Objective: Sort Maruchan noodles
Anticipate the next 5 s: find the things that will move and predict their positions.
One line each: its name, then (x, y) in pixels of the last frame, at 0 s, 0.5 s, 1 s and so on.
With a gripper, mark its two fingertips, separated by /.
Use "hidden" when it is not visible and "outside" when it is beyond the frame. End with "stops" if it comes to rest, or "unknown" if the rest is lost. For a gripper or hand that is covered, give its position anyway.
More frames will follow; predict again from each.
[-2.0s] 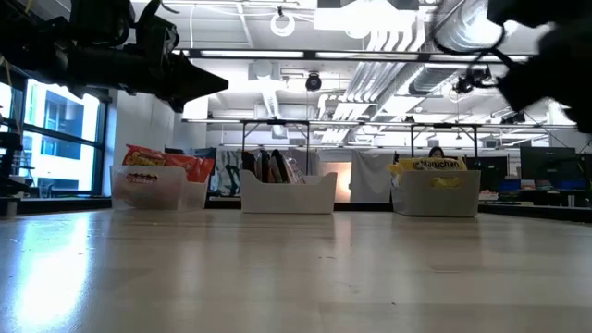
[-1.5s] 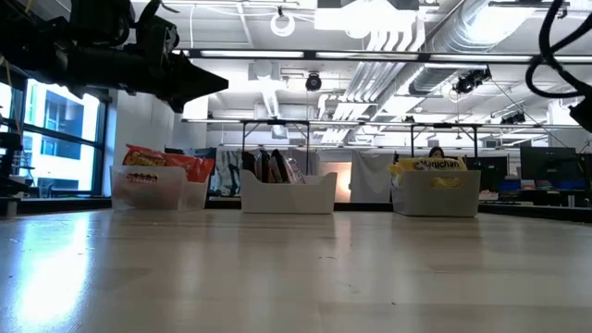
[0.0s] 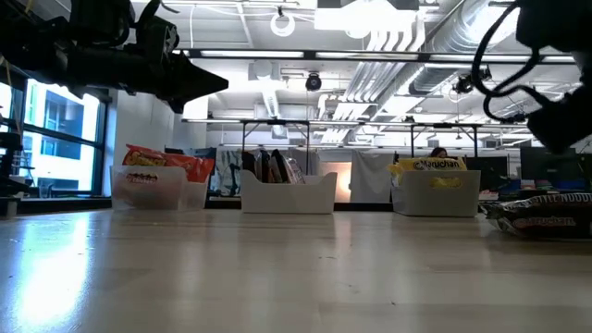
black Maruchan Fire Noodle packet: (549, 216) (489, 215) (453, 214) (452, 212) (452, 211) (451, 211) (450, 212) (450, 214) (431, 215) (403, 209) (383, 205)
robot's left gripper: (229, 84)/(229, 84) (229, 83)/(229, 83) (255, 75)/(255, 75) (327, 126)/(327, 118) (337, 143)/(338, 130) (327, 161)/(329, 147) (320, 190)/(329, 168) (325, 184)/(333, 159) stops
robot's right gripper: outside (520, 207)/(520, 207) (458, 181)/(458, 181) (482, 170)/(482, 171) (451, 202)/(460, 211) (428, 208)/(428, 208) (396, 182)/(396, 182) (397, 188)/(400, 201) (389, 211)/(391, 220) (380, 199)/(380, 199) (360, 161)/(360, 161)

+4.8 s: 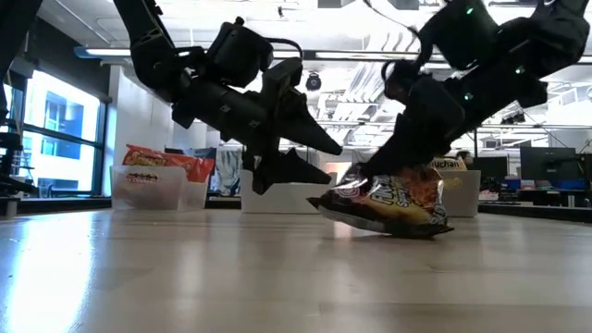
black Maruchan Fire Noodle packet: (387, 201) (377, 212) (375, 215) (375, 215) (375, 215) (375, 215) (375, 215) (380, 213) (393, 211) (405, 208) (397, 203)
robot's left gripper: (330, 180)/(339, 153) (327, 184)/(336, 160) (327, 184)/(335, 162) (313, 197)/(314, 169) (306, 212)/(312, 206) (299, 198)/(300, 187) (306, 206)/(309, 192) (319, 217)/(325, 208) (342, 213)/(345, 213) (348, 190)/(348, 190) (347, 189)/(347, 189)
robot's right gripper: (364, 174)/(364, 174) (355, 144)/(355, 144) (354, 143)/(354, 143) (356, 151)/(356, 151) (357, 151)/(357, 151) (362, 160)/(362, 160) (362, 160)/(362, 160) (360, 156)/(360, 156) (366, 152)/(366, 152) (394, 178)/(400, 191) (388, 204)/(392, 215)

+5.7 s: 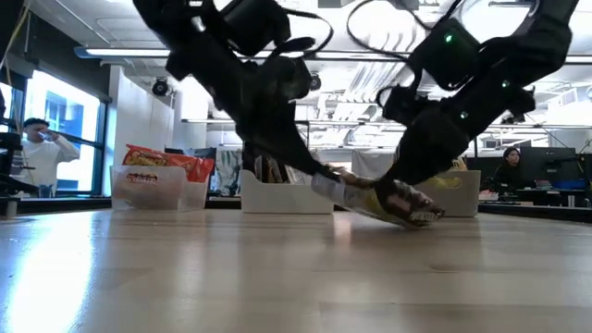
black Maruchan Fire Noodle packet: (377, 197) (367, 195) (363, 192) (360, 191) (363, 191) (377, 194) (358, 190) (338, 186) (325, 188) (335, 208) (335, 208)
robot's left gripper: (314, 171)/(314, 171) (306, 179)/(310, 169) (293, 186)/(296, 164) (308, 168)/(312, 137) (316, 182)/(322, 154) (353, 190)/(358, 161) (356, 181)/(357, 173) (349, 156)/(349, 156) (329, 111)/(329, 111) (318, 132)/(321, 129) (320, 198)/(329, 207)
robot's right gripper: (375, 197)/(375, 197) (366, 172)/(366, 172) (363, 161)/(363, 161) (358, 154)/(358, 154) (354, 148)/(354, 148) (354, 148)/(354, 148) (354, 146)/(354, 146) (391, 113)/(393, 113) (409, 76)/(411, 77) (409, 86)/(410, 87) (409, 86)/(410, 87)

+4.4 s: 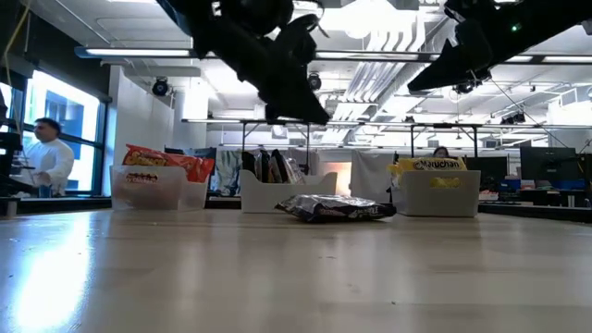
black Maruchan Fire Noodle packet: (335, 208) (335, 208) (336, 204) (337, 200) (339, 195) (333, 187) (319, 166) (300, 146) (295, 143) (297, 153) (309, 125)
robot's left gripper: (327, 121)/(328, 118) (323, 189)/(330, 195) (317, 204)/(322, 212) (321, 187)/(321, 187) (326, 174)/(326, 174) (327, 165)/(327, 165) (320, 119)/(322, 117) (313, 118)/(317, 113) (314, 132)/(317, 133) (309, 138)/(310, 137) (310, 113)/(312, 111)
robot's right gripper: (409, 86)/(410, 87) (409, 86)/(410, 87) (408, 87)/(410, 87) (408, 107)/(409, 108) (385, 195)/(383, 179) (368, 195)/(368, 187) (359, 161)/(359, 161) (337, 134)/(337, 134) (333, 129)/(333, 129) (344, 116)/(347, 116) (416, 110)/(417, 109)

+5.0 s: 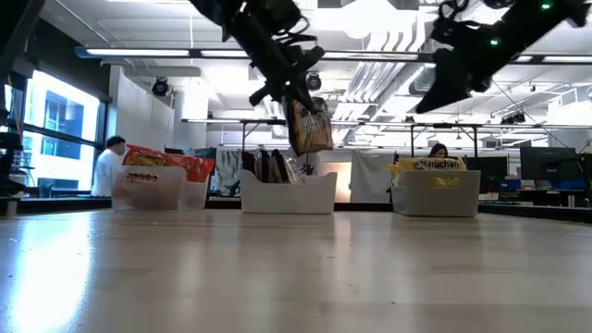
black Maruchan Fire Noodle packet: (309, 125) (312, 150) (311, 149) (309, 161) (306, 165) (305, 174) (307, 180) stops
robot's left gripper: (310, 113)/(312, 111) (313, 138)/(315, 137) (304, 134)/(307, 132) (305, 150)/(308, 149) (300, 145)/(302, 144) (300, 154)/(305, 153) (304, 144)/(314, 141) (307, 154)/(307, 154) (268, 142)/(268, 142) (257, 191)/(257, 191) (264, 193)/(264, 193)
robot's right gripper: (416, 110)/(417, 109) (423, 98)/(423, 99) (423, 99)/(423, 99) (423, 99)/(423, 99) (423, 99)/(423, 99) (423, 99)/(423, 99) (423, 100)/(423, 100) (424, 101)/(424, 101) (419, 107)/(419, 107) (412, 117)/(412, 117) (411, 125)/(411, 125)

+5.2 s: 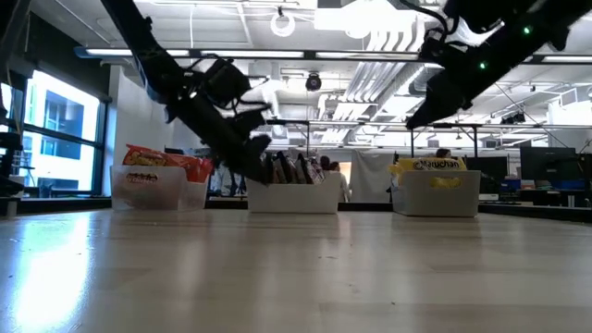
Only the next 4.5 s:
robot's left gripper: (268, 184)/(268, 184) (268, 145)/(268, 145) (234, 120)/(234, 120) (206, 103)/(206, 103) (188, 99)/(188, 99) (181, 89)/(181, 89) (163, 80)/(163, 80) (163, 96)/(163, 96) (164, 105)/(164, 105) (164, 104)/(164, 104)
robot's right gripper: (408, 126)/(408, 126) (412, 100)/(412, 100) (439, 78)/(439, 78) (453, 70)/(453, 70) (455, 74)/(455, 74) (450, 81)/(450, 81) (451, 81)/(451, 81) (449, 96)/(449, 96) (450, 109)/(450, 109) (450, 109)/(450, 109)

